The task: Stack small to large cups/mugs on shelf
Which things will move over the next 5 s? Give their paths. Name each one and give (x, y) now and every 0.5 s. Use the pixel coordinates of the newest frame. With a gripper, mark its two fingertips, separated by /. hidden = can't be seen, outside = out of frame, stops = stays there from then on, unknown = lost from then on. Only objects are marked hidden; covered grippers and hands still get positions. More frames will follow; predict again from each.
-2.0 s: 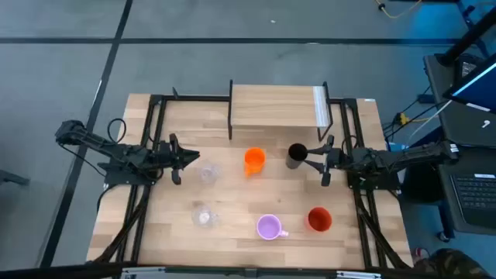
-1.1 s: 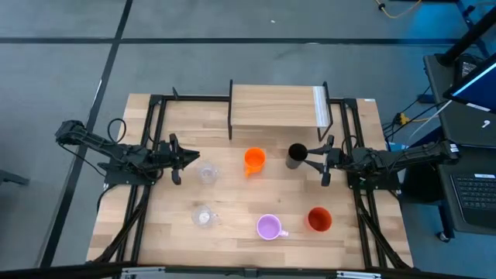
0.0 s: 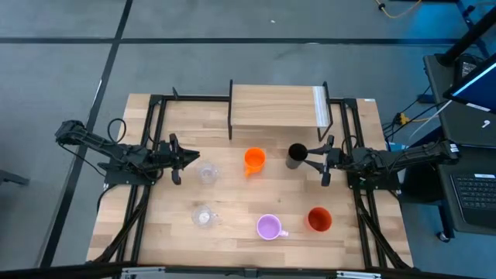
robot's left gripper: (200, 154)/(200, 156) (200, 154)/(200, 156) (200, 153)/(200, 155) (196, 146)/(196, 149) (188, 123)/(191, 132) (205, 117)/(208, 128) (227, 142)/(229, 153) (232, 147)/(234, 158) stops
robot's right gripper: (303, 160)/(305, 152) (303, 160)/(305, 152) (304, 160)/(305, 152) (312, 152)/(311, 144) (325, 125)/(327, 114) (310, 141)/(312, 126) (299, 167)/(300, 152) (296, 173)/(297, 158) (294, 168)/(295, 155) (294, 165)/(295, 153) (292, 156)/(295, 144)

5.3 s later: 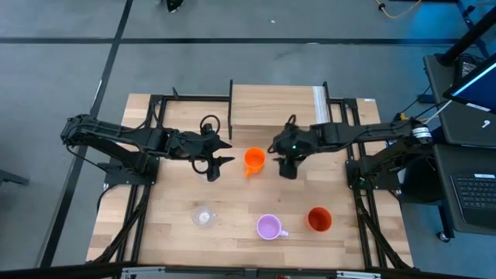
orange mug: (254, 161) (254, 161) (256, 162) (257, 162) (258, 162) (262, 159) (274, 114) (275, 104) (276, 94) stops
robot's right gripper: (271, 161)/(272, 149) (259, 175)/(258, 163) (258, 175)/(257, 165) (258, 171)/(257, 168) (258, 170)/(258, 170) (261, 168)/(261, 168) (274, 122)/(274, 122) (276, 98)/(277, 98) (273, 98)/(273, 98) (272, 99)/(273, 97) (280, 91)/(283, 85)

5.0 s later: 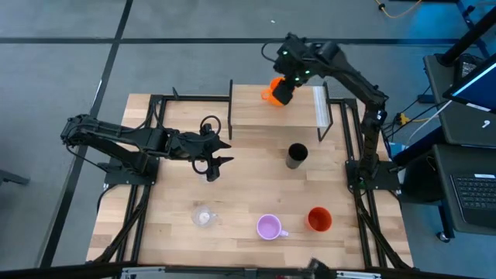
robot's left gripper: (232, 147)/(234, 158) (232, 147)/(234, 158) (232, 145)/(235, 156) (232, 145)/(235, 156) (232, 144)/(235, 154) (241, 175)/(239, 187) (260, 204)/(258, 216) (272, 227)/(268, 238) (268, 231)/(264, 242) (266, 228)/(263, 239) (263, 228)/(259, 238)
robot's right gripper: (280, 91)/(283, 85) (289, 137)/(290, 130) (277, 190)/(275, 183) (271, 216)/(268, 203) (269, 223)/(267, 210) (280, 211)/(278, 197) (289, 186)/(289, 171) (290, 186)/(290, 172) (295, 185)/(295, 171) stops

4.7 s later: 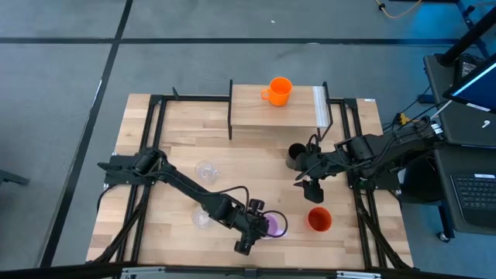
purple mug: (267, 226) (267, 227) (265, 216) (264, 204) (255, 185) hidden hidden (253, 176) stops
robot's left gripper: (263, 227)/(260, 237) (262, 230)/(258, 239) (261, 227)/(259, 232) (264, 220)/(264, 220) (259, 196)/(259, 196) (261, 181)/(261, 181) (262, 180)/(265, 183) (260, 175)/(264, 179) (237, 167)/(238, 173) (211, 145)/(214, 150) (200, 144)/(203, 149)
robot's right gripper: (295, 185)/(295, 171) (295, 185)/(295, 171) (295, 185)/(295, 171) (295, 185)/(295, 171) (295, 185)/(295, 171) (295, 185)/(296, 171) (296, 185)/(296, 171) (296, 185)/(297, 171) (290, 187)/(290, 173) (257, 194)/(257, 180) (244, 189)/(246, 176)

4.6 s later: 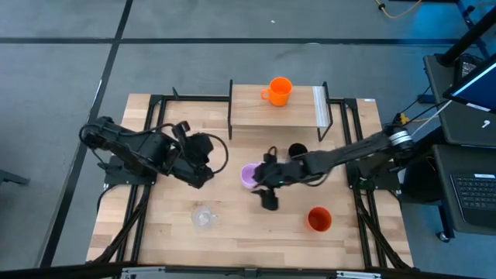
purple mug: (253, 175) (253, 175) (253, 175) hidden hidden (263, 205) stops
robot's right gripper: (251, 192)/(252, 179) (245, 187)/(248, 174) (245, 189)/(249, 177) (246, 187)/(249, 178) (253, 194)/(253, 193) (272, 216)/(272, 216) (277, 221)/(274, 219) (277, 223)/(270, 218) (268, 217)/(268, 209) (270, 208)/(271, 200) (266, 202)/(268, 195)

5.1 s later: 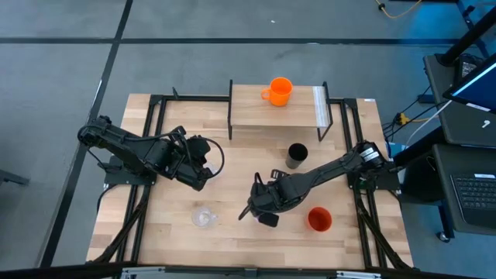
robot's right gripper: (267, 202)/(269, 195) (269, 204)/(271, 197) (267, 206)/(269, 199) (264, 207)/(266, 201) (262, 207)/(262, 200) (261, 209)/(261, 197) (259, 205)/(258, 198) (255, 204)/(255, 204) (259, 213)/(258, 213) (260, 216)/(256, 215) (274, 214)/(270, 209)

